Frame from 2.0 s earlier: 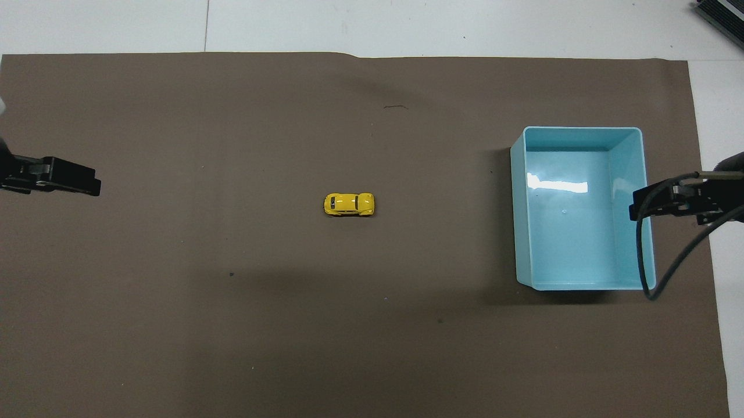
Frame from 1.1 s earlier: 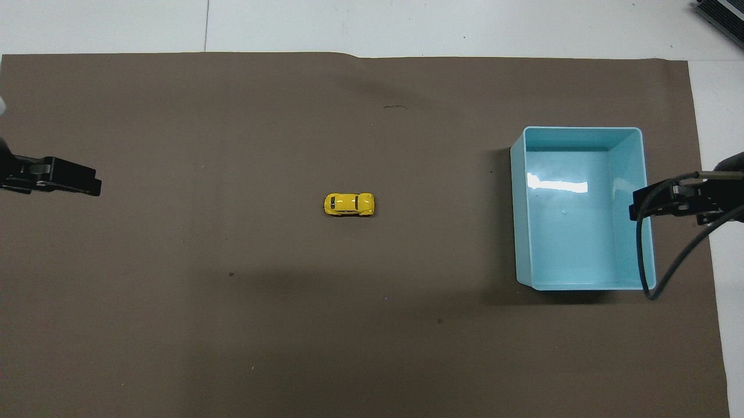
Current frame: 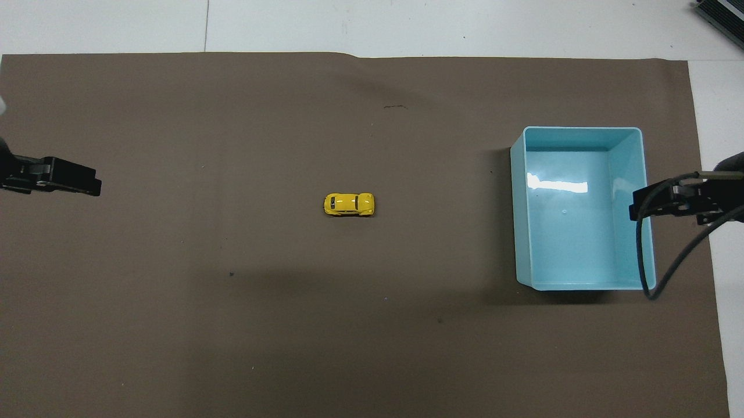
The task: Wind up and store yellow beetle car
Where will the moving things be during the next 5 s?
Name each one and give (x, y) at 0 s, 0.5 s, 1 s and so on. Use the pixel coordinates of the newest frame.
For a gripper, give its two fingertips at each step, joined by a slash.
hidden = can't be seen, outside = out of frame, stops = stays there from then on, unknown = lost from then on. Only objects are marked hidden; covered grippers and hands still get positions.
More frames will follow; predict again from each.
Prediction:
robot's left gripper: (92, 187)/(25, 185) (92, 187)/(25, 185) (92, 187)/(25, 185) (92, 186)/(25, 187) (100, 181)/(35, 201) (111, 175)/(58, 216) (113, 163)/(80, 219) (151, 157)/(132, 215) (184, 160)/(174, 218) (256, 166)/(250, 219) (300, 172)/(297, 218)

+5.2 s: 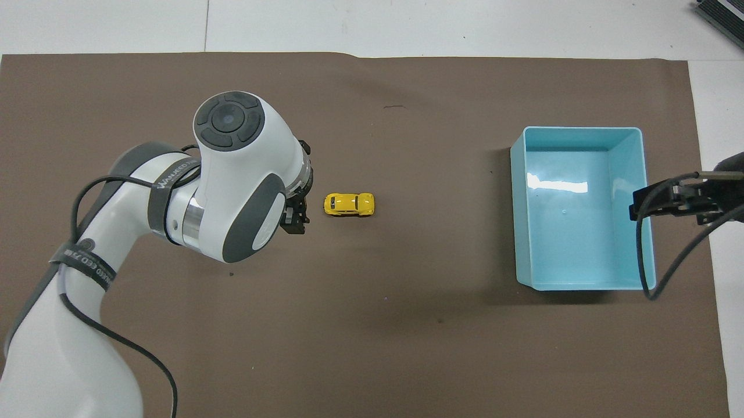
yellow toy beetle car: (349, 204) (349, 204) (349, 204) (349, 204) (348, 204) (345, 204) (327, 202) (308, 201) (300, 200) (295, 200) (293, 200)
robot's left gripper: (305, 172)/(302, 218) (330, 181)/(328, 222) (342, 175)/(342, 216) (343, 184)/(342, 218) (343, 194)/(342, 211) (340, 193)/(340, 211) (322, 192)/(322, 209) (298, 189)/(299, 206) (287, 189)/(288, 206) (287, 189)/(288, 206) (276, 173)/(277, 206)

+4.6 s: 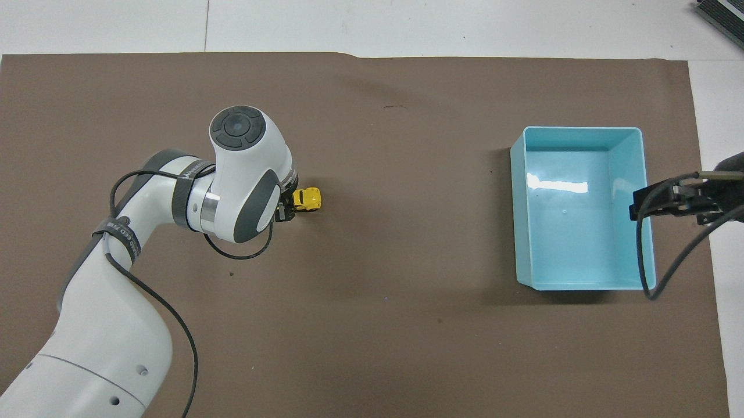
yellow toy beetle car: (295, 200) (294, 200) (354, 199) (432, 196) (485, 194) stops
robot's left gripper: (287, 189)/(288, 206) (270, 167)/(272, 205) (262, 159)/(265, 199) (262, 159)/(265, 199) (262, 159)/(265, 199) (256, 151)/(260, 193) (251, 142)/(249, 187) (233, 134)/(222, 182) (208, 133)/(187, 181) (172, 125)/(144, 173) (121, 120)/(80, 164)
robot's right gripper: (691, 218)/(629, 214) (691, 218)/(629, 214) (691, 218)/(629, 214) (691, 218)/(629, 214) (691, 218)/(629, 214) (691, 218)/(629, 214) (691, 218)/(629, 214) (680, 209)/(619, 206) (639, 210)/(581, 208) (597, 219)/(543, 204) (571, 224)/(524, 195)

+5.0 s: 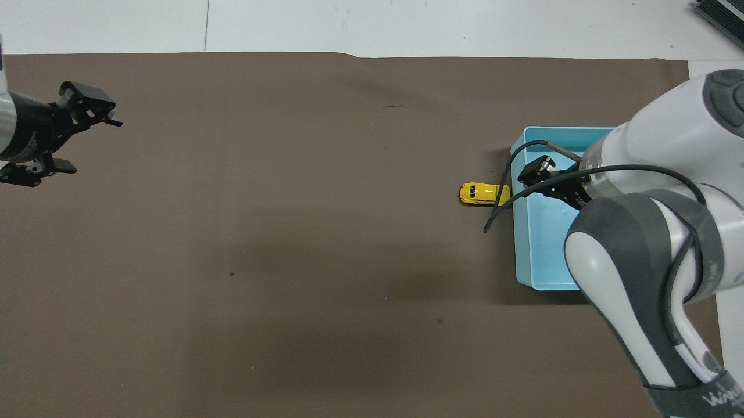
robot's left gripper: (119, 120)/(77, 164) (62, 127)/(10, 164) (39, 149)/outside (51, 170)/outside (72, 188)/(4, 187) (81, 204)/(13, 203) (92, 207)/(25, 204) (72, 203)/(4, 202) stops
robot's right gripper: (571, 224)/(524, 195) (541, 222)/(510, 180) (525, 219)/(508, 172) (521, 210)/(512, 163) (511, 208)/(504, 163) (499, 208)/(493, 166) (490, 214)/(485, 175) (485, 218)/(482, 179) (481, 208)/(480, 189) (478, 205)/(476, 186) (477, 202)/(475, 182)

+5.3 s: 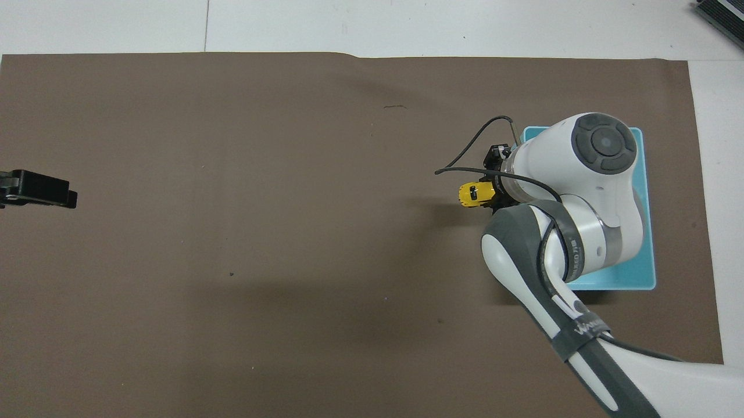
yellow toy beetle car: (486, 192) (500, 192) (519, 192) (554, 193) (584, 200) (609, 204) (604, 206) (585, 209) (575, 214) (569, 219) (567, 219)
robot's right gripper: (484, 204)/(481, 183) (502, 201)/(493, 179) (524, 200)/(508, 179) (560, 199)/(541, 182) (594, 204)/(571, 194) (616, 207)/(592, 205) (604, 207)/(581, 206) (589, 209)/(569, 207) (575, 217)/(556, 215) (569, 221)/(551, 220) (570, 220)/(551, 220)

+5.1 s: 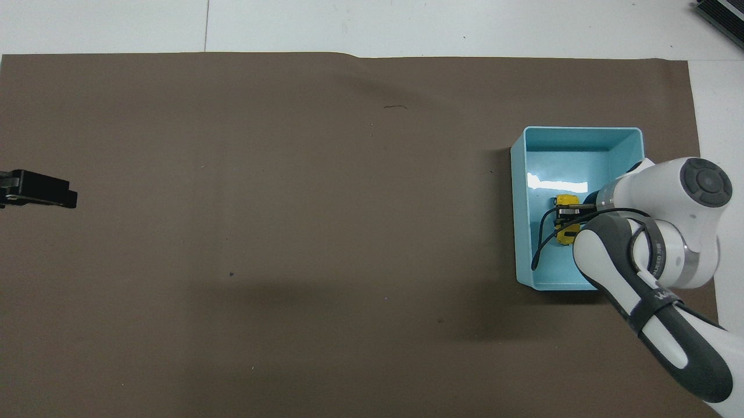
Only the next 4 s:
robot's right gripper: (569, 220)/(551, 220) (575, 220)/(544, 219) (589, 208)/(548, 206) (596, 198)/(552, 195) (615, 199)/(567, 197) (642, 210)/(589, 208) (673, 214)/(614, 212) (679, 212)/(618, 209) (679, 211)/(619, 208)

